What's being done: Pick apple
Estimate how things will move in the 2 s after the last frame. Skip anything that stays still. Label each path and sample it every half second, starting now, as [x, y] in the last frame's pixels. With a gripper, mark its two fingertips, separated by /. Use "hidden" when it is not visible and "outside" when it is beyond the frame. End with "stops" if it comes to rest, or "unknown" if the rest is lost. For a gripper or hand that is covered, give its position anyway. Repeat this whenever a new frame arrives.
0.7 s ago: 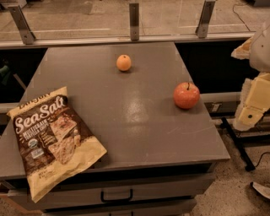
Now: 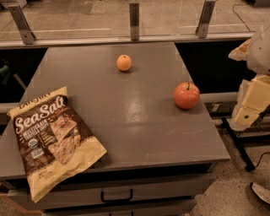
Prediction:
robot gripper: [229, 56]/[235, 128] [208, 67]/[210, 130] [197, 74]/[193, 124] [191, 79]/[185, 116] [188, 81]/[183, 105]

